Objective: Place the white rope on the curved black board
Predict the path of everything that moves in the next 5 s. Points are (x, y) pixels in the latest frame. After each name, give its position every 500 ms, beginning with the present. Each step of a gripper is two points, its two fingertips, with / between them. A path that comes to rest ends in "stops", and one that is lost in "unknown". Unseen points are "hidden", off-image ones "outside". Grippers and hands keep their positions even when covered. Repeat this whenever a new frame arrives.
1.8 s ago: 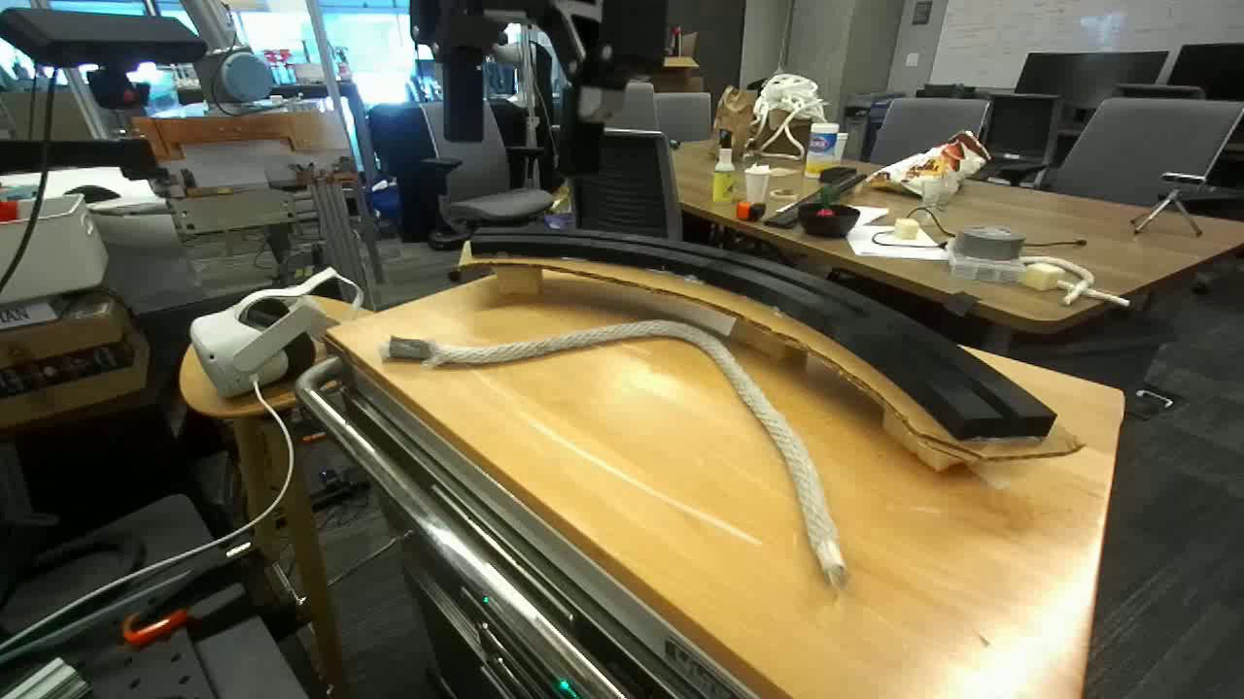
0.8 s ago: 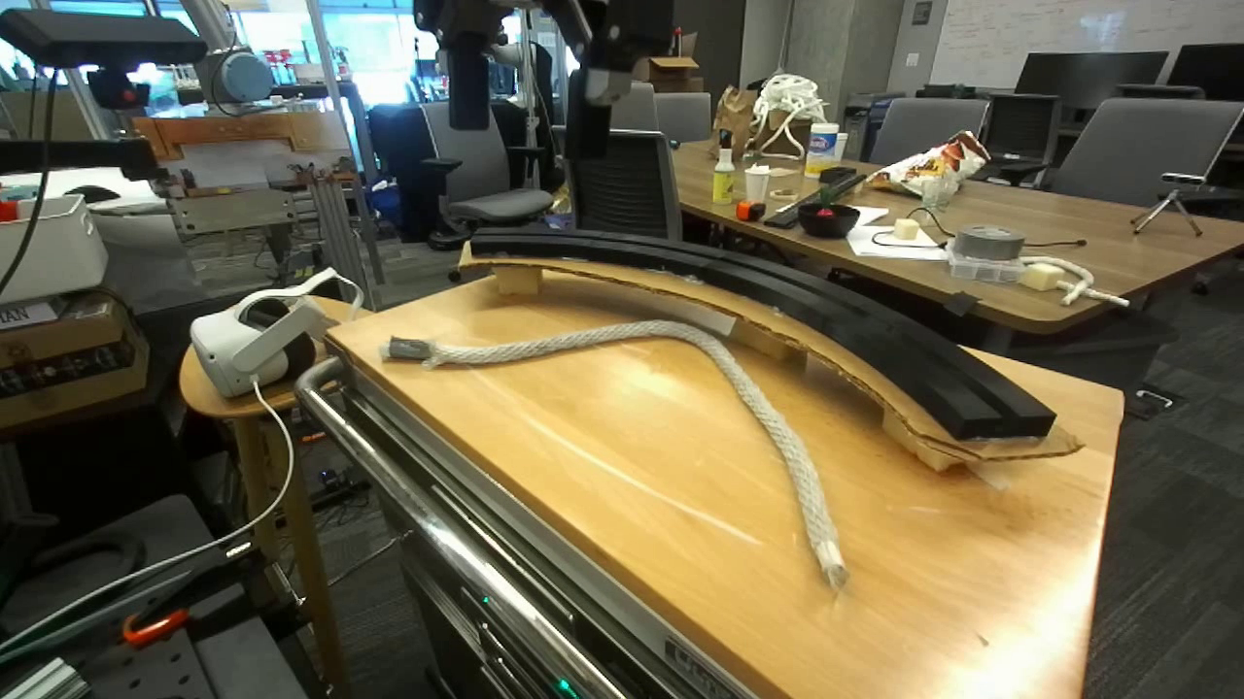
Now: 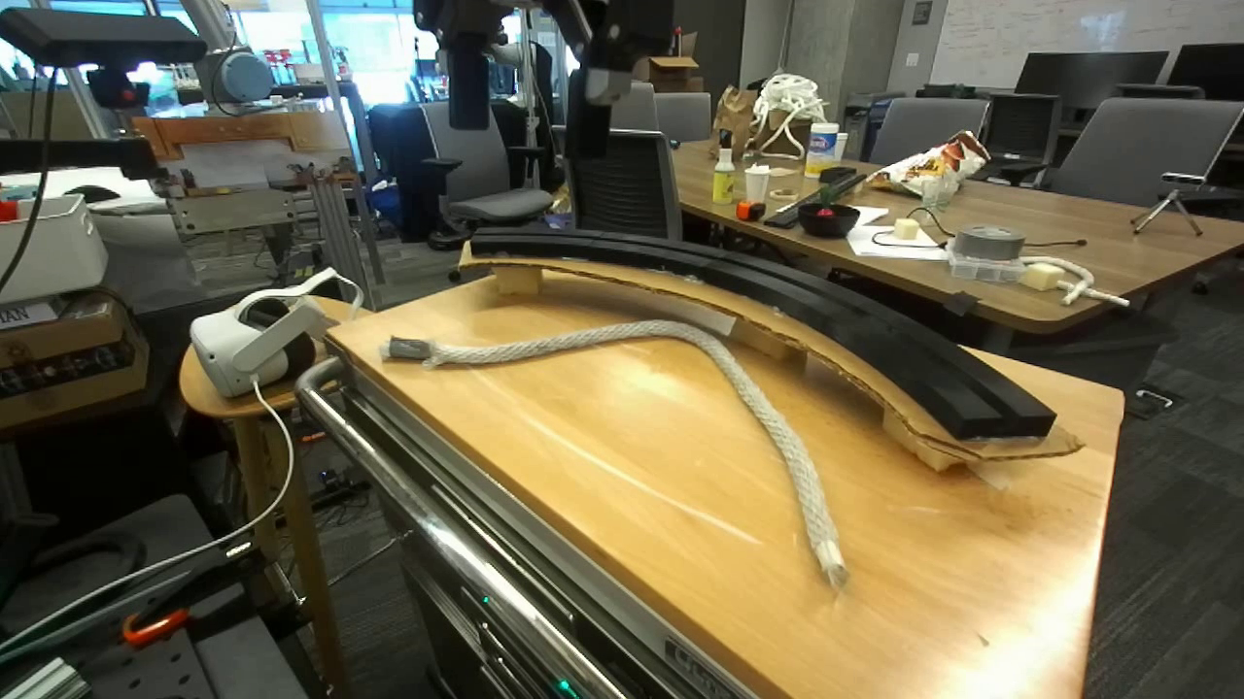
gripper: (579, 158)/(472, 129) (579, 158)/(472, 129) (579, 158)/(472, 129) (579, 158)/(472, 129) (579, 158)/(472, 129) (588, 163)/(474, 138) outside outside outside outside outside

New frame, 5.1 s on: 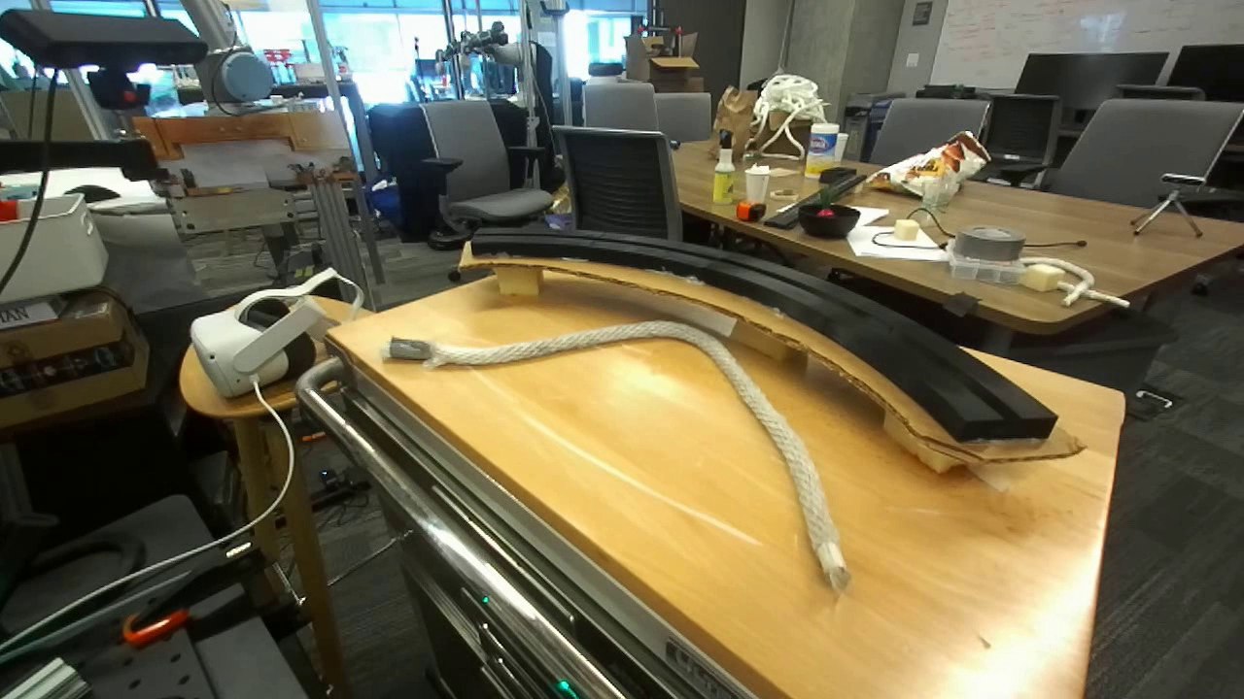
gripper: outside (503, 3)/(395, 3) (503, 3)/(395, 2) (502, 50)/(411, 48) (527, 194)/(437, 196) (495, 252)/(412, 261) (477, 257)/(391, 277) (475, 251)/(388, 273) (482, 256)/(406, 289) (473, 282)/(405, 318) (472, 300)/(403, 335)

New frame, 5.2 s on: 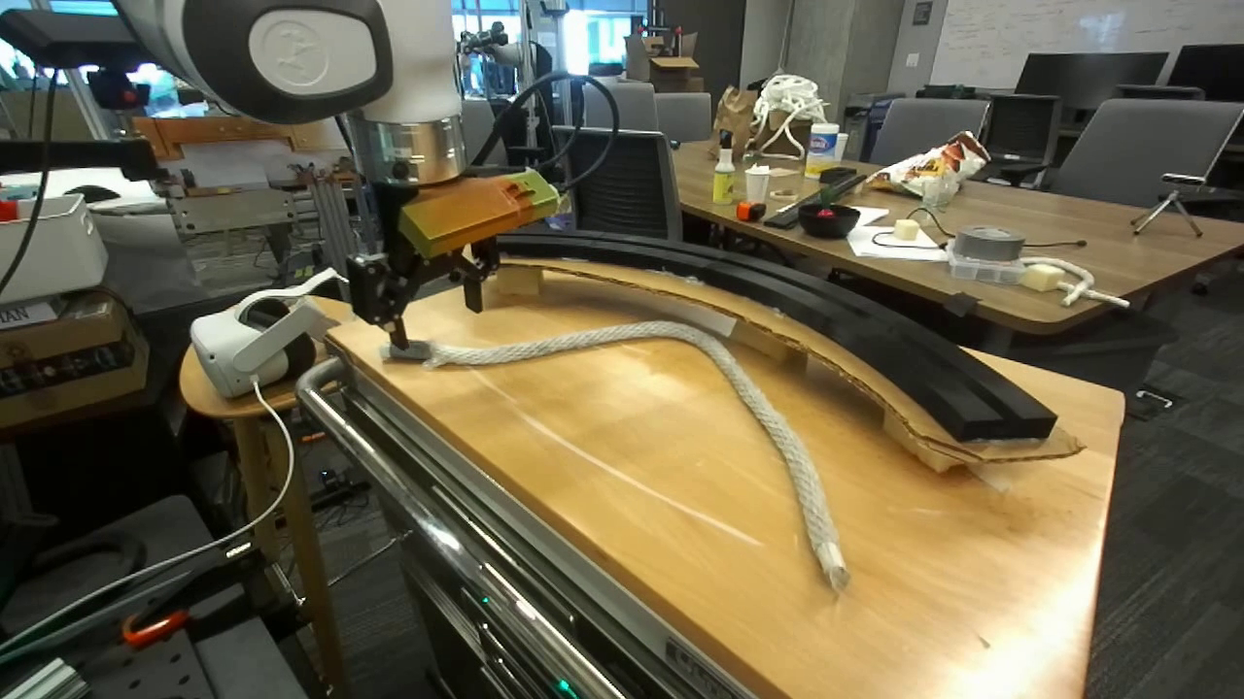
white rope: (700, 344) (700, 344) (700, 344) (710, 342) (718, 339) (710, 341) (712, 345) (716, 351) (719, 359) stops
gripper: (473, 310)/(404, 344) (465, 349)/(415, 371) (449, 356)/(440, 360) (461, 340)/(452, 344) (498, 276)/(490, 281) (532, 163)/(526, 171) (551, 161)/(545, 168) (546, 204)/(539, 209) (544, 207)/(536, 211) (517, 220)/(511, 221) (521, 225)/(515, 225)

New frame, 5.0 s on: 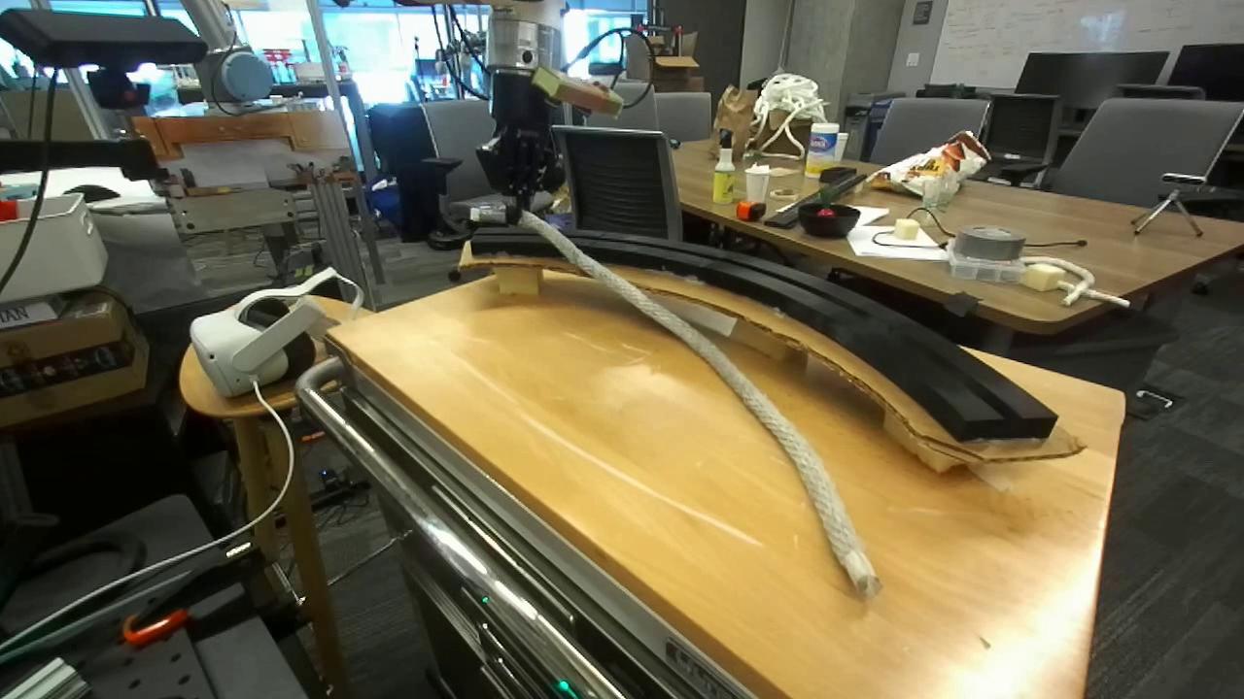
gripper: (521, 225)/(515, 225) (540, 230)/(534, 231) (541, 225)/(534, 226) (542, 233)/(536, 234) (537, 232)/(531, 233) (519, 237)/(514, 238) (531, 220)/(512, 227) (563, 151)/(515, 179) (577, 156)/(512, 192) (577, 163)/(510, 199) (624, 159)/(556, 205)

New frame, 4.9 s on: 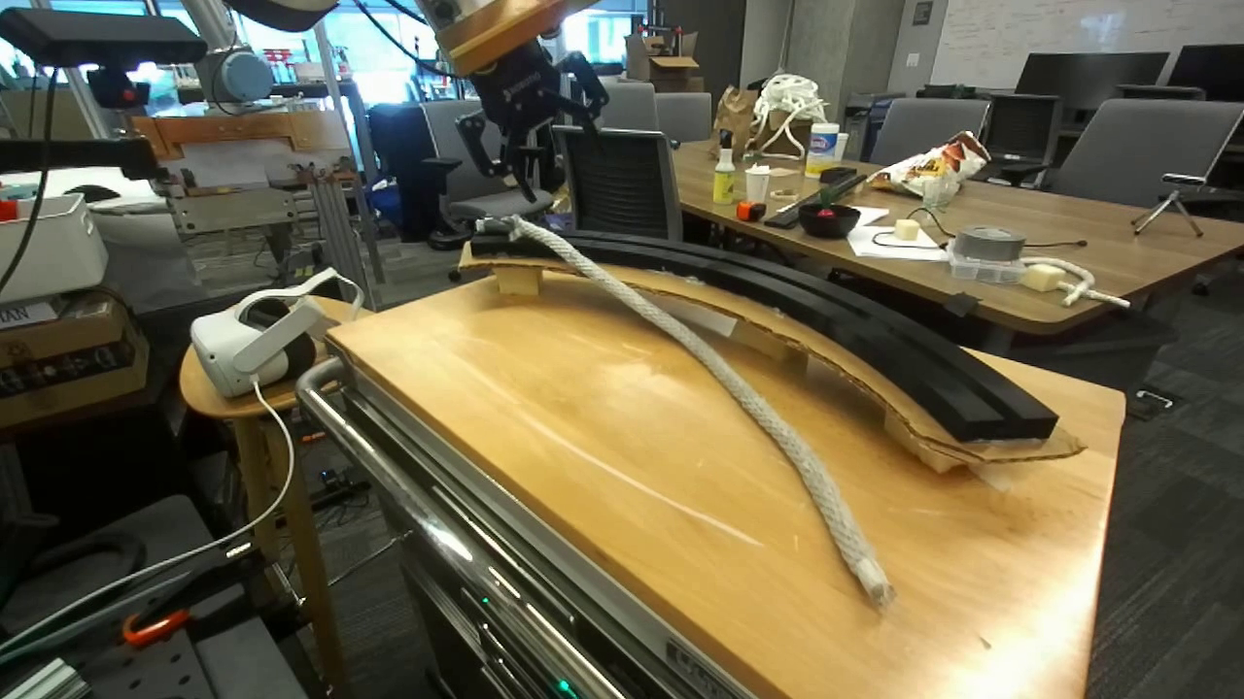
gripper: (599, 157)/(535, 199) (683, 235)/(595, 271) (735, 285)/(632, 313) (725, 289)/(653, 317) (730, 298)/(640, 333) (734, 402)/(677, 423) (740, 447)/(727, 452) (753, 443)/(736, 448) (771, 435)/(756, 439) stops

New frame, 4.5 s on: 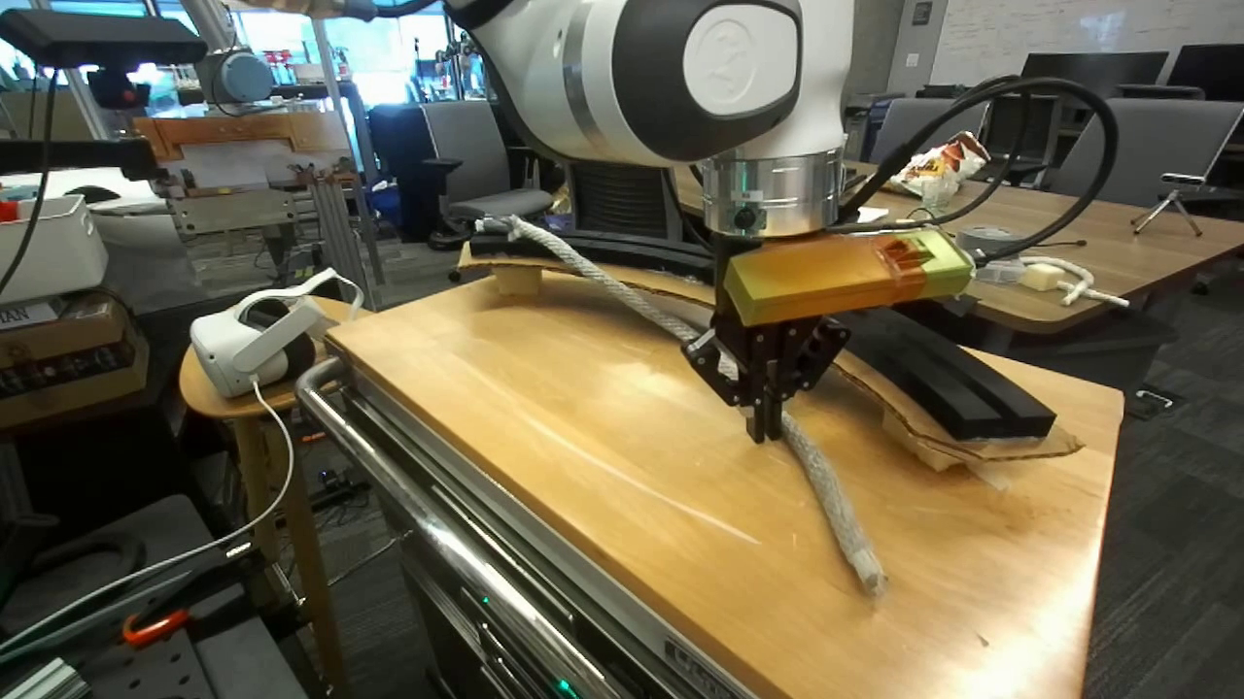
white rope: (725, 367) (725, 367) (725, 367) (725, 367) (725, 367) (725, 367) (724, 355) (722, 350) (759, 338) (750, 315) (739, 312)
gripper: (769, 435)/(756, 438) (764, 436)/(754, 438) (687, 386)/(678, 388) (766, 357)/(708, 375) (812, 398)/(707, 426) (805, 424)/(759, 436) (823, 433)/(804, 438) (823, 434)/(811, 437) (862, 363)/(851, 370) (852, 272)/(841, 280) (843, 258)/(833, 267)

